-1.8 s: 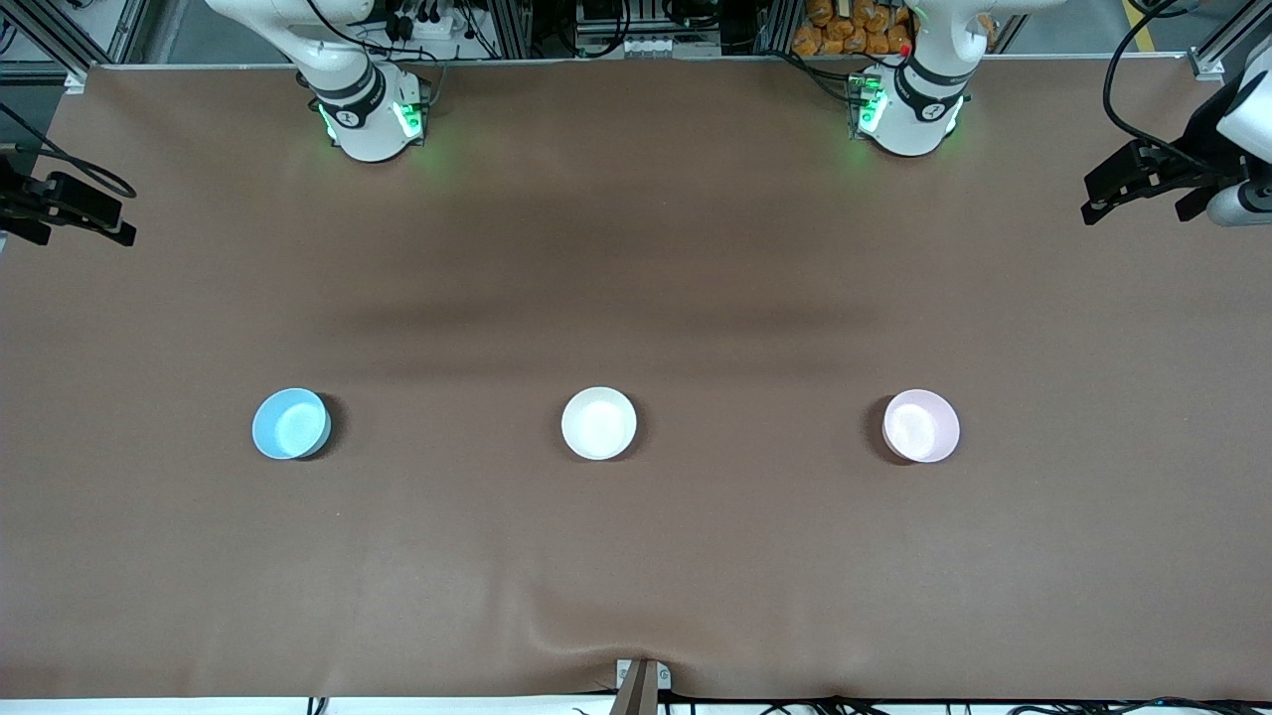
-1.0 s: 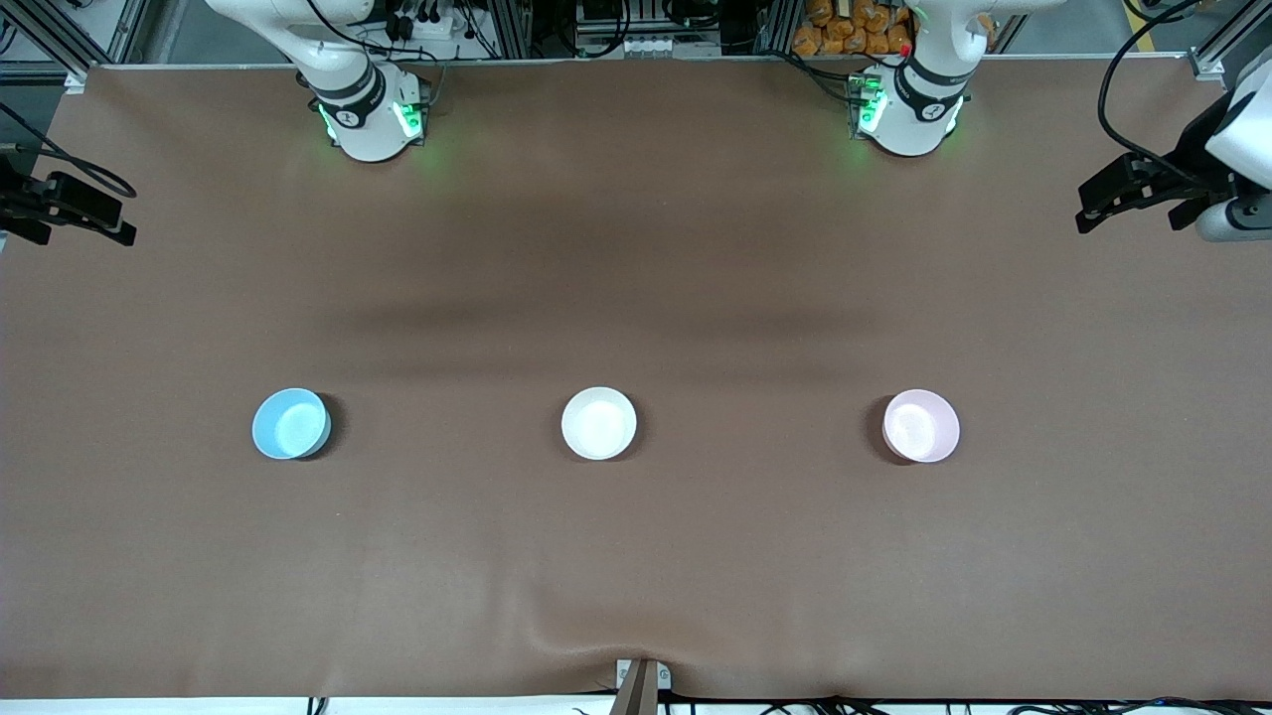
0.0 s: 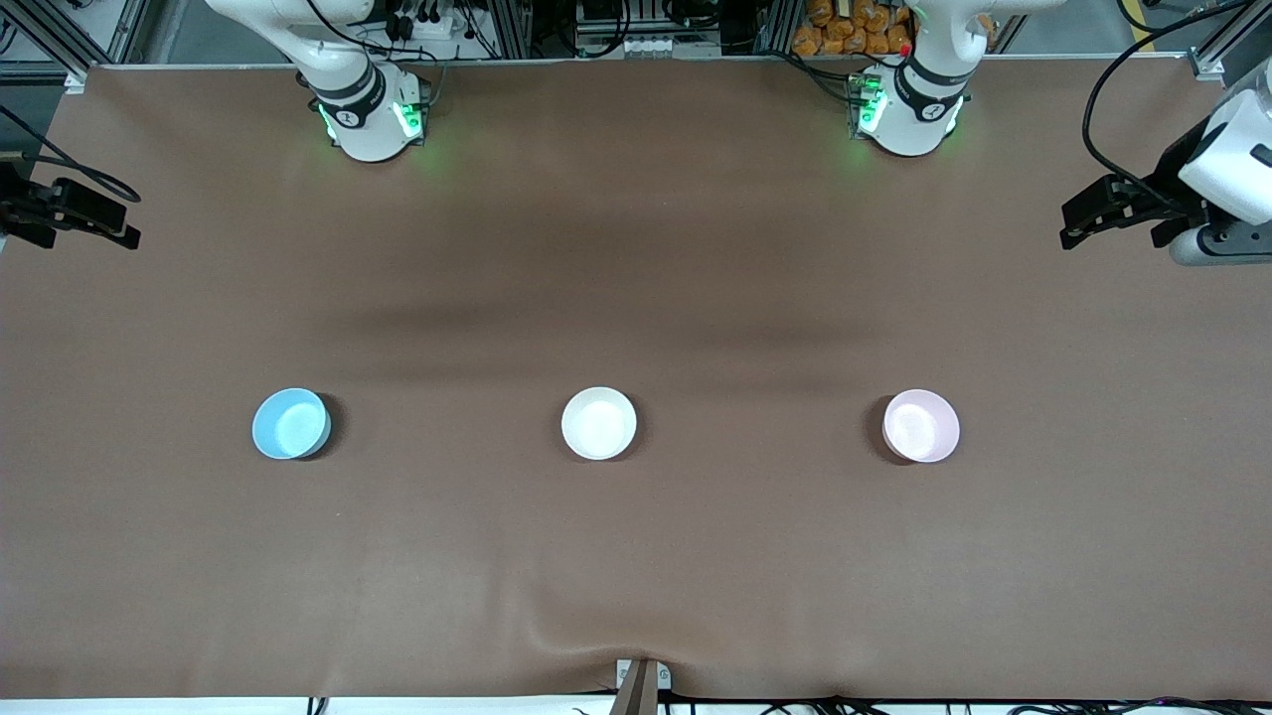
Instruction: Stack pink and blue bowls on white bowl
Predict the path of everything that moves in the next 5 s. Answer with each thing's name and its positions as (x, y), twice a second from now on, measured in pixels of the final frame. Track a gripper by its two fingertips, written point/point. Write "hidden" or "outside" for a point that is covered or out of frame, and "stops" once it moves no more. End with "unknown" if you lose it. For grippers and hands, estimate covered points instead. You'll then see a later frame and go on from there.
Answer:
robot's left gripper: (1065, 244)/(1149, 241) (1051, 258)/(1133, 256) (1037, 263)/(1118, 262) (1024, 262)/(1104, 263) (1022, 265)/(1102, 266) (1016, 285)/(1095, 286) (1007, 319)/(1083, 320) (997, 341)/(1069, 341) (983, 373)/(1046, 371) (961, 397)/(1016, 394) (939, 410)/(988, 407)
robot's right gripper: (58, 241)/(135, 242) (69, 257)/(143, 259) (75, 288)/(146, 291) (80, 297)/(150, 301) (92, 316)/(161, 320) (95, 320)/(163, 324) (100, 329)/(168, 333) (106, 339)/(172, 343) (122, 363)/(186, 367) (145, 386)/(206, 391) (182, 414)/(238, 419)

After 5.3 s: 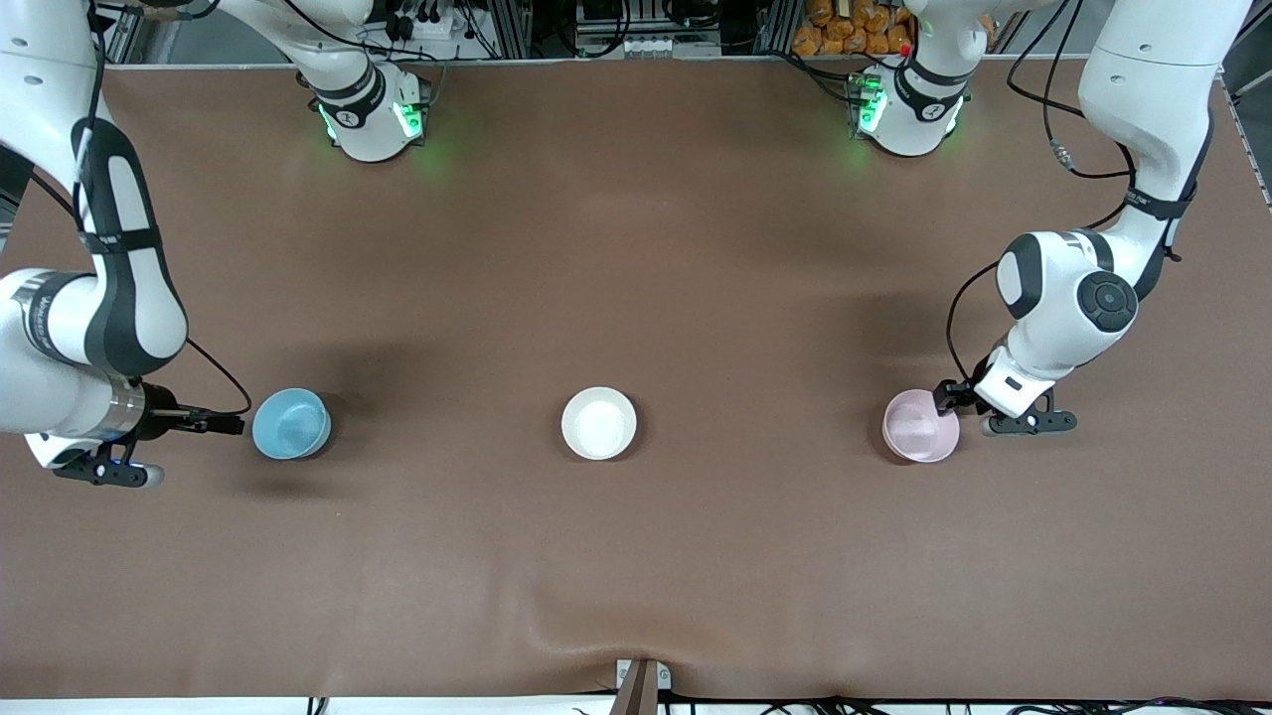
blue bowl: (290, 423) (290, 423) (290, 423) (290, 423) (291, 423) (292, 425) (290, 427) (272, 429) (255, 426) (239, 410) (222, 385)
pink bowl: (920, 425) (914, 424) (907, 423) (882, 423) (855, 425) (839, 422) (785, 413) (732, 416) (695, 427) (634, 423) (596, 419)
robot's left gripper: (941, 412)/(978, 410) (954, 416)/(956, 416) (946, 425)/(948, 425) (915, 426)/(917, 426) (887, 424)/(889, 424) (883, 423)/(885, 423) (834, 419)/(836, 419) (760, 414)/(762, 414) (749, 428)/(750, 428) (653, 417)/(655, 417) (629, 411)/(630, 411)
robot's right gripper: (186, 420)/(238, 427) (221, 422)/(271, 428) (235, 411)/(283, 417) (236, 411)/(284, 417) (240, 413)/(284, 418) (267, 419)/(272, 420) (265, 422)/(266, 422) (244, 426)/(245, 426) (225, 426)/(227, 427) (206, 412)/(208, 412) (189, 385)/(191, 385)

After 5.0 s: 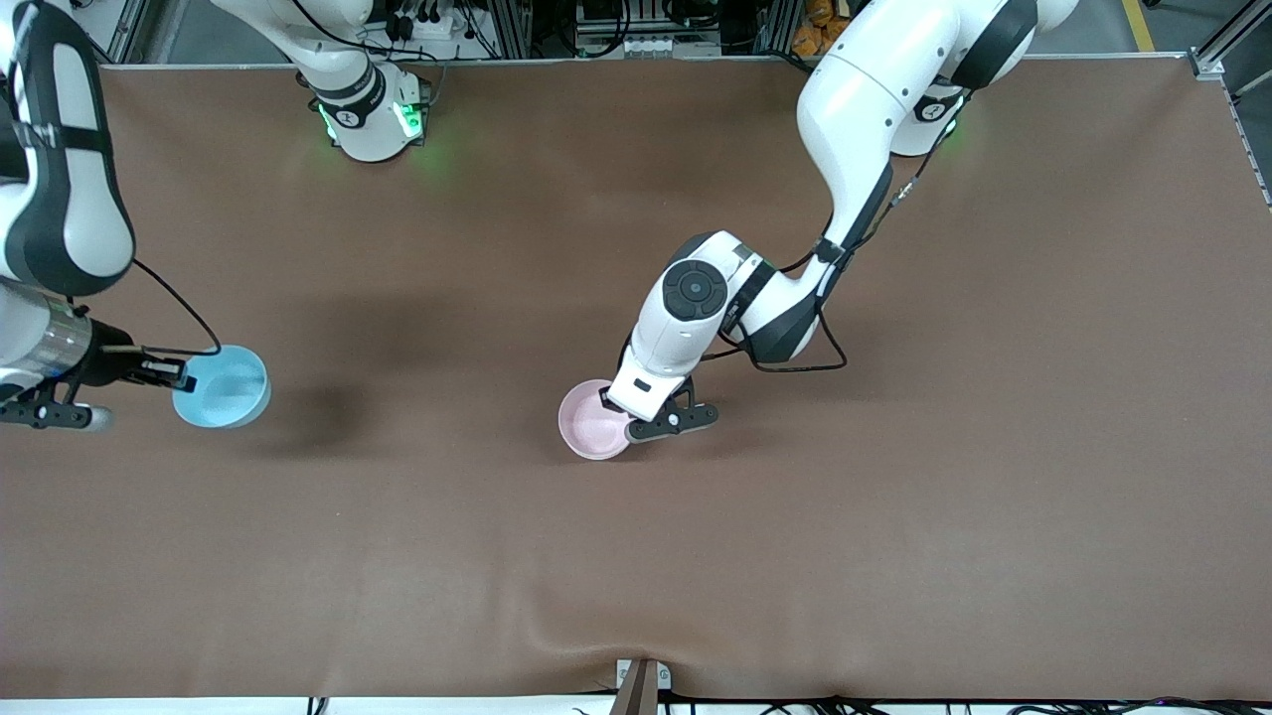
blue bowl: (221, 385) (257, 377) (307, 372) (389, 377) (487, 387) (563, 396) (588, 407) (593, 414) stops
robot's left gripper: (629, 412)/(631, 411) (625, 406)/(627, 405) (612, 417)/(641, 409) (807, 440)/(871, 417) (953, 410)/(1019, 381) (1047, 351)/(1118, 327) (1041, 318)/(1116, 300) (1052, 316)/(1129, 302) stops
robot's right gripper: (190, 386)/(192, 386) (215, 372)/(217, 372) (277, 368)/(279, 368) (361, 368)/(363, 369) (473, 376)/(474, 377) (537, 379)/(538, 380) (561, 389)/(563, 390) (565, 396)/(567, 397) (561, 396)/(572, 403) (531, 397)/(571, 426) (421, 404)/(467, 428)

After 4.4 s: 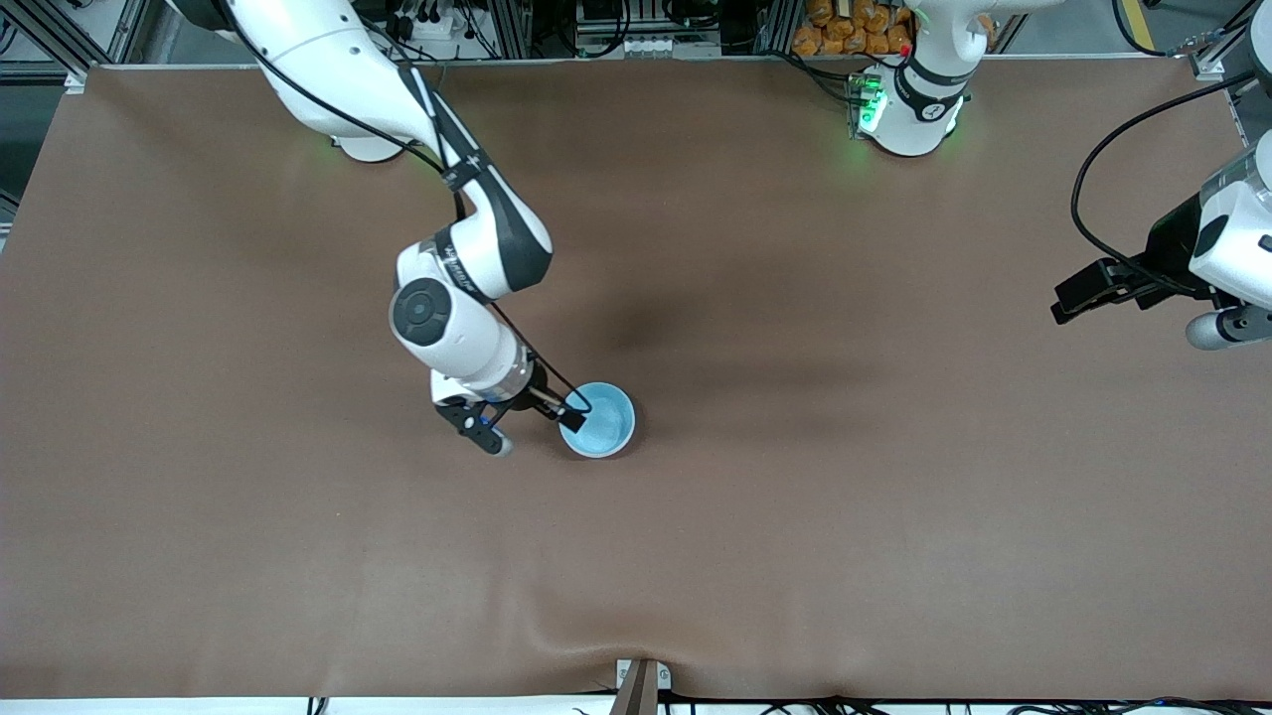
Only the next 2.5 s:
robot's left gripper: (1059, 317)/(1134, 303) (1052, 316)/(1127, 303) (1047, 318)/(1122, 305) (1070, 294)/(1150, 285) (1069, 259)/(1153, 255) (1064, 247)/(1147, 244)
robot's right gripper: (537, 396)/(576, 423) (435, 403)/(481, 428) (311, 385)/(365, 397) (200, 311)/(264, 314) (93, 267)/(162, 266) (52, 241)/(129, 245)

